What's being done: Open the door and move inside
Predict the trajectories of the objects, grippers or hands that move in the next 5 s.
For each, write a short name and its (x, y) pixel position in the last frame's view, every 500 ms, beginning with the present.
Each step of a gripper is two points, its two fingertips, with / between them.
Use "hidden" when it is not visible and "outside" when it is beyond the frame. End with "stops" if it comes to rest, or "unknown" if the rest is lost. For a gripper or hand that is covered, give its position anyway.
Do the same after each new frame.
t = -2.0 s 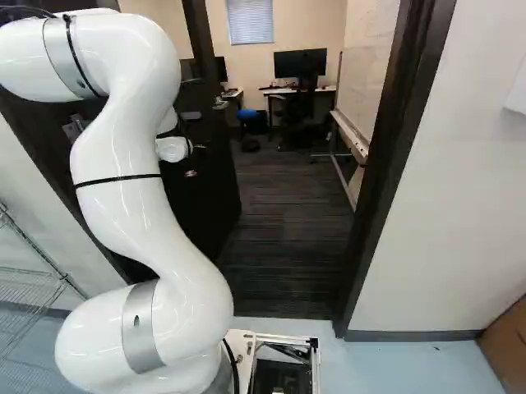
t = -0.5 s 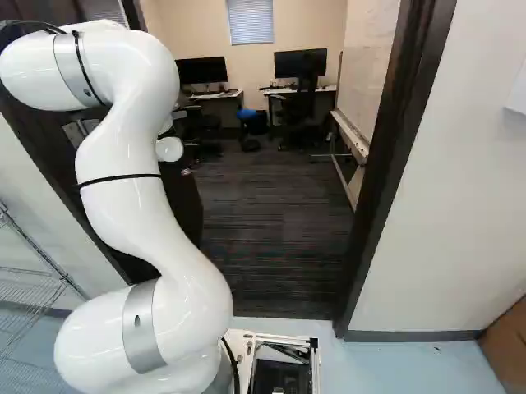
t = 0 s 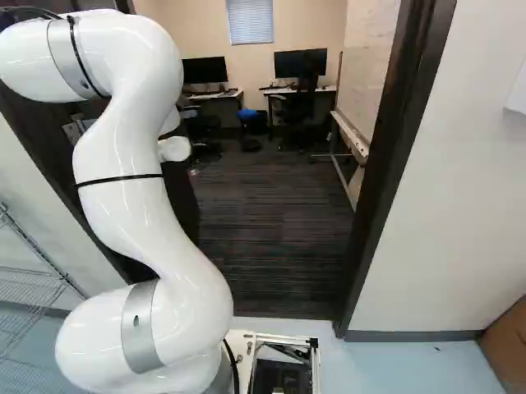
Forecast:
black robot gripper: (166, 126)/(209, 142) (172, 126)/(217, 143) (179, 127)/(224, 144) (186, 129)/(233, 146) (193, 130)/(241, 147) (200, 132)/(250, 151) (206, 135)/(259, 154) (209, 137)/(263, 157) (207, 140)/(264, 161) (202, 147)/(262, 168) (196, 154)/(261, 177)

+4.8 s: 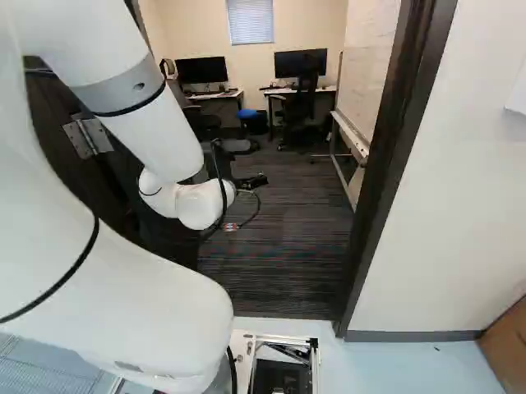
dark wooden door: (134, 135) (134, 135) (134, 135) (130, 137) (121, 144) (107, 157) (94, 173) (85, 193) (81, 209) (77, 222) (71, 237)
black robot gripper: (197, 151)/(261, 173) (193, 158)/(261, 182) stops

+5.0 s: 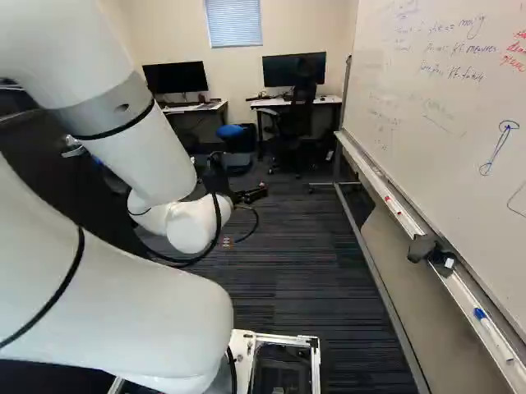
dark wooden door: (71, 237) (62, 256) (51, 283) (45, 317) (42, 350) (41, 373) hidden hidden hidden hidden hidden

